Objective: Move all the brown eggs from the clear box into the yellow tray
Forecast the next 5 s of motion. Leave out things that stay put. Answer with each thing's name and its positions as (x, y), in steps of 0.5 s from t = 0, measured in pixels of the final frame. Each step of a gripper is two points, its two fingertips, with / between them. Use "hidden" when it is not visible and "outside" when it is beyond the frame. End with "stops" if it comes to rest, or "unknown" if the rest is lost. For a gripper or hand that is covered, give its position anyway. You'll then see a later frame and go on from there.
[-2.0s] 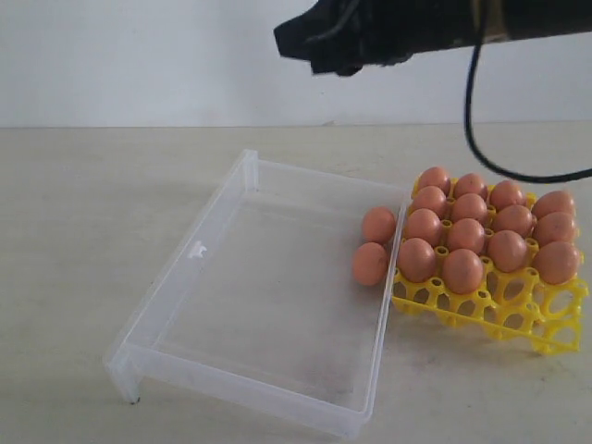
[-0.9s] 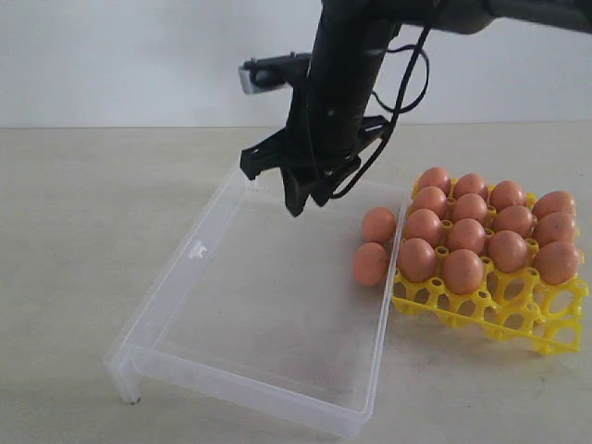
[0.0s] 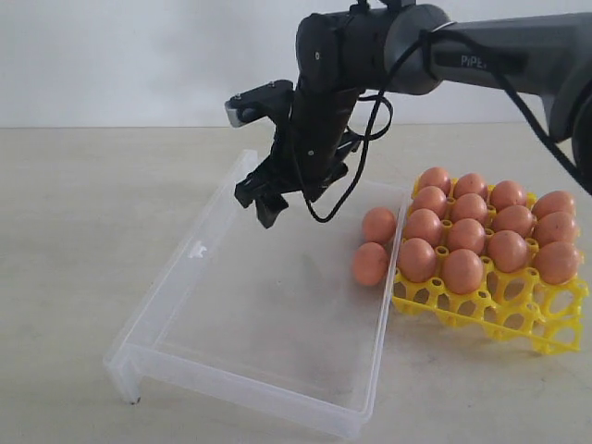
brown egg: (370, 264) (370, 264) (370, 264) (370, 264) (369, 265) (368, 268) (367, 271) (314, 245) (301, 139) (555, 41) (544, 174)
brown egg: (378, 226) (378, 226) (378, 226) (378, 226) (381, 227) (386, 230) (390, 233) stops
clear plastic box: (274, 290) (274, 290) (274, 290) (274, 290) (278, 292) (284, 295) (291, 298) stops
yellow egg tray: (489, 263) (489, 263) (489, 263) (489, 263) (493, 263) (498, 264) (503, 265) stops
robot's right gripper: (266, 219)/(306, 197) (195, 231)/(243, 231) (242, 195)/(283, 194) (288, 226)/(356, 227) (305, 233)/(372, 238) (324, 257)/(391, 261) (354, 274)/(389, 275) (301, 249)/(334, 247) (246, 136)/(283, 137) (547, 17)/(565, 41) (519, 194)/(536, 193)

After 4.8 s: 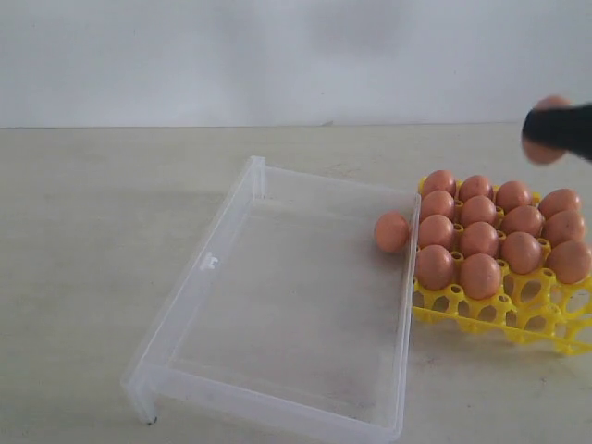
brown egg: (547, 130) (539, 239) (524, 283) (524, 281) (526, 282) stops
robot's right gripper: (530, 119)/(546, 126) (520, 241)/(540, 230) (504, 285)/(522, 277) (503, 280)/(524, 275) (490, 247)/(511, 243) (491, 221)/(509, 219) (398, 170)/(398, 170) (395, 117)/(395, 117) (357, 200)/(384, 185) (346, 237)/(389, 223) (353, 226)/(396, 213)

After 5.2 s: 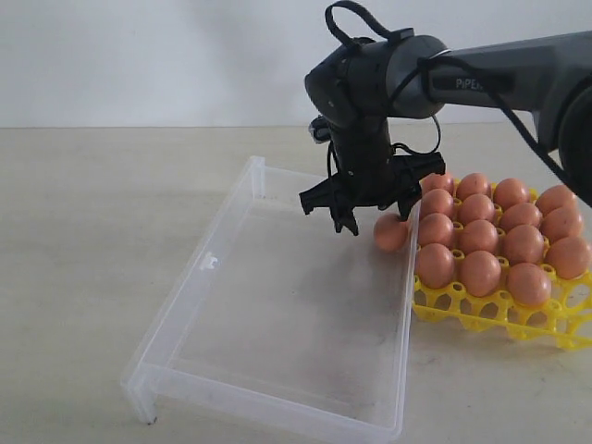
brown egg: (391, 233) (375, 243) (367, 227) (371, 171) (415, 168) (478, 211) (525, 238) (556, 249) (584, 266) (579, 272) (567, 280)
robot's right gripper: (357, 228)/(400, 216) (357, 242)/(391, 234) (357, 244)/(389, 233) (311, 106)/(346, 100) (577, 35)/outside (550, 139)/(561, 153) (499, 246)/(514, 231) (577, 206)/outside (566, 267)/(586, 255) (554, 265)/(573, 258) (547, 269)/(564, 264)

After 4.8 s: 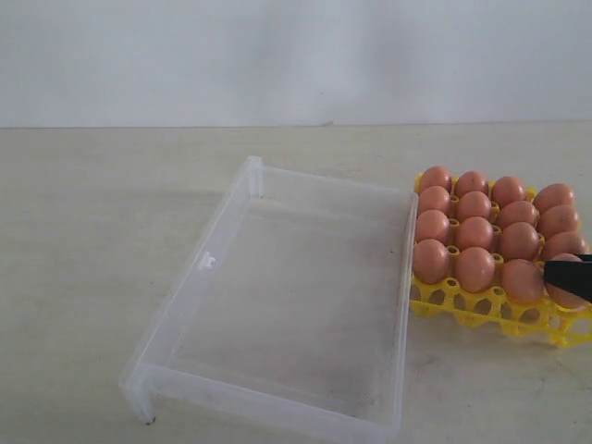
robot's right gripper: (547, 268)/(565, 263) (547, 267)/(564, 266) (543, 261)/(566, 263) (562, 218)/(588, 226) outside outside outside outside outside outside outside

